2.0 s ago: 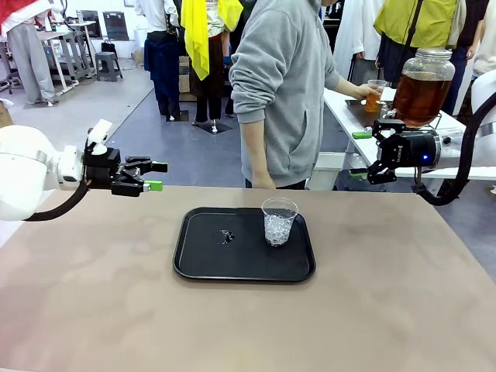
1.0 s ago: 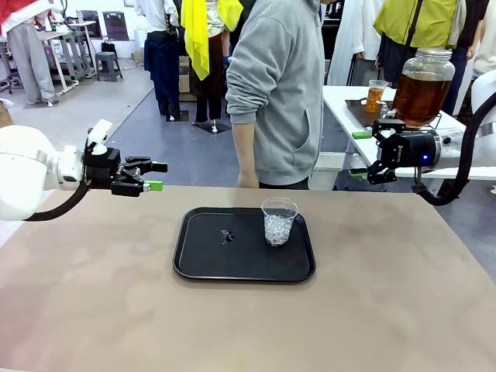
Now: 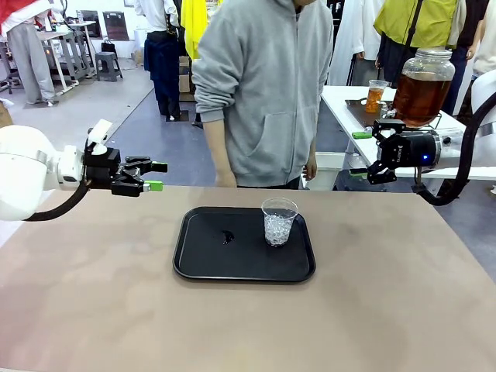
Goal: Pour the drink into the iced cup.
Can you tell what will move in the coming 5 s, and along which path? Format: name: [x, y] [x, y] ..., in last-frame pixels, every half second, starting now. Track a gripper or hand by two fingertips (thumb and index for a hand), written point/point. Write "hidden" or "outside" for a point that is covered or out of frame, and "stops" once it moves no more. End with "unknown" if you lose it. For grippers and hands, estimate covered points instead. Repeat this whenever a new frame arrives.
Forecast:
hand on the left: [236, 195]/[232, 205] [220, 193]/[217, 203] [223, 158]/[226, 167] [263, 175]/[269, 193] [279, 182]/[286, 203] [277, 180]/[283, 204] [272, 181]/[279, 202] [271, 181]/[278, 202] [270, 179]/[277, 200] stops
hand on the right: [305, 171]/[308, 180] [301, 187]/[305, 191] [305, 185]/[308, 191] [309, 185]/[313, 190] [314, 185]/[317, 191] [316, 187]/[320, 191] [310, 186]/[314, 191] stops
robot's right gripper: [351, 172]/[354, 137] [351, 172]/[354, 137] [351, 172]/[354, 137] [351, 172]/[354, 137] [351, 172]/[354, 137] [351, 172]/[354, 137] [347, 165]/[357, 133] [346, 166]/[369, 150] [346, 166]/[368, 153] [345, 164]/[367, 154] [340, 166]/[354, 177]

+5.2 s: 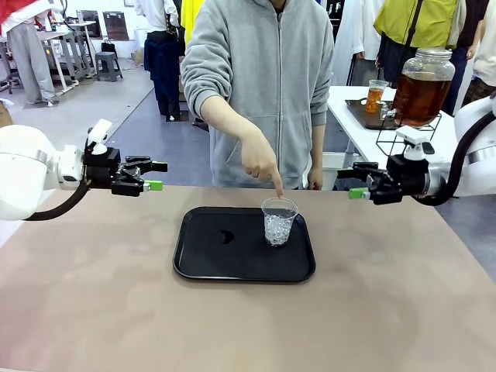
hand on the left: [270, 177]/[281, 198] [271, 177]/[280, 198] [270, 177]/[279, 198] [270, 178]/[279, 199] [271, 179]/[280, 199] [270, 180]/[280, 201] [256, 173]/[267, 188] [229, 165]/[234, 171] [215, 171]/[212, 177] [210, 175]/[206, 181] [209, 177]/[204, 183]
robot's right gripper: [338, 174]/[351, 190] [333, 192]/[341, 213] [333, 193]/[341, 214] [322, 199]/[327, 219] [314, 207]/[318, 226] [303, 209]/[306, 229] [296, 212]/[298, 232] [291, 210]/[292, 229] [284, 211]/[286, 230] [278, 211]/[280, 229] [272, 212]/[275, 230]

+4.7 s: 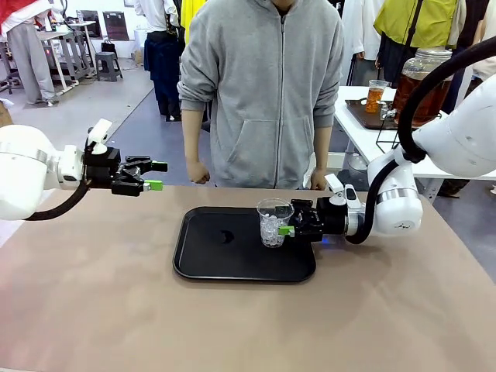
clear plastic cup with ice: [274, 222] [274, 223] [273, 223] [272, 219] [273, 194] [273, 170] [272, 158] stops
hand on the left: [208, 177]/[204, 183] [209, 177]/[204, 183] [209, 178]/[205, 184] [210, 180]/[206, 186] [213, 181]/[208, 187] [215, 181]/[211, 188] [217, 181]/[212, 188] [235, 169]/[232, 178] [273, 130]/[254, 142] [292, 125]/[268, 136] [292, 141]/[271, 150]
robot's right gripper: [276, 210]/[278, 229] [270, 213]/[273, 232] [266, 217]/[269, 235] [264, 217]/[267, 233] [266, 203]/[269, 217] [264, 162]/[268, 173] [264, 153]/[267, 163] stops

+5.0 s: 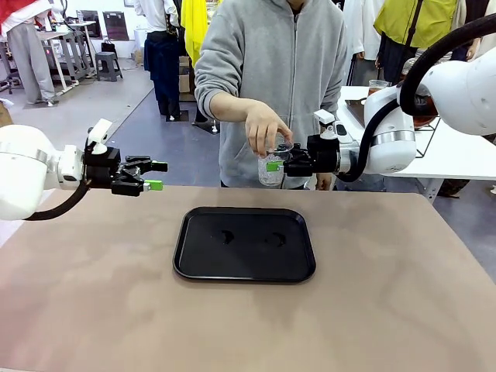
clear plastic cup with ice: [273, 160] [273, 160] [273, 160] [274, 160] [273, 159] [271, 157] [269, 156] [276, 158] [283, 160] [291, 162] [326, 145]
hand on the left: [292, 141]/[271, 150] [293, 141]/[269, 154] [293, 142]/[270, 155] [292, 144]/[270, 155] [291, 143]/[269, 154] [289, 141]/[267, 152] [287, 139]/[265, 150] [291, 142]/[276, 153] [296, 144]/[287, 155] [300, 146]/[298, 157] [341, 122]/[343, 131]
hand on the right: [319, 184]/[322, 191] [322, 184]/[326, 191] [321, 184]/[325, 191] [319, 184]/[323, 191] [319, 184]/[323, 190] [319, 184]/[323, 190] [319, 184]/[323, 190] [315, 172]/[319, 182] [311, 161]/[314, 174] [307, 150]/[309, 166] [334, 140]/[338, 144]
robot's right gripper: [264, 155]/[267, 165] [264, 155]/[267, 165] [264, 155]/[267, 165] [265, 155]/[268, 166] [280, 153]/[284, 165] [319, 159]/[323, 172] [336, 168]/[342, 183] stops

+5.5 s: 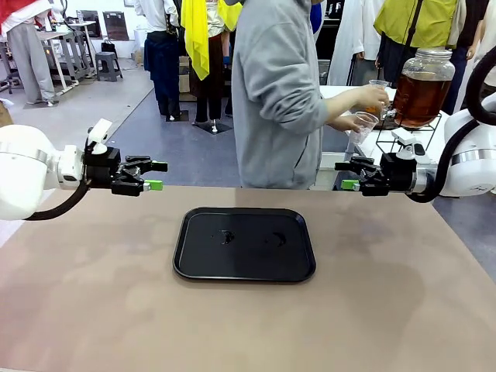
clear plastic cup with ice: [362, 128] [373, 132] [376, 133] [376, 133] [375, 134] [375, 134] [375, 134] [370, 133] [364, 130] [369, 124] [373, 118]
hand on the left: [383, 99]/[388, 105] [389, 95]/[391, 102] [398, 94]/[400, 101] [400, 95]/[401, 103] [400, 96]/[401, 104] [399, 96]/[401, 104] [393, 96]/[396, 102] [385, 98]/[392, 103] [378, 110]/[385, 116] [356, 133]/[360, 140] [335, 157]/[335, 164]
hand on the right: [360, 130]/[367, 122] [370, 134]/[377, 125] [372, 136]/[380, 127] [372, 136]/[380, 127] [372, 136]/[380, 128] [371, 136]/[380, 128] [370, 135]/[379, 128] [364, 134]/[374, 127] [361, 131]/[370, 123] [370, 123]/[376, 116] [380, 115]/[382, 108]

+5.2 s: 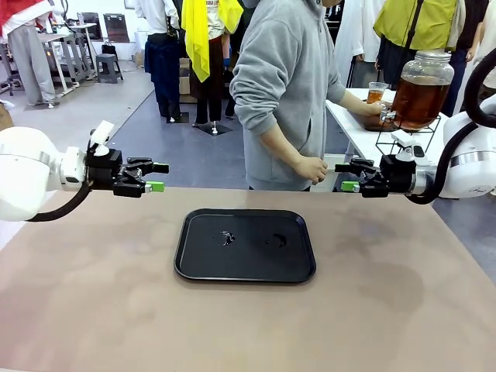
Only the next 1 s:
hand on the left: [326, 166]/[325, 174] [322, 171]/[320, 179] [319, 176]/[317, 184]
hand on the right: [384, 112]/[384, 105] [355, 117]/[352, 118] [332, 121]/[326, 129]

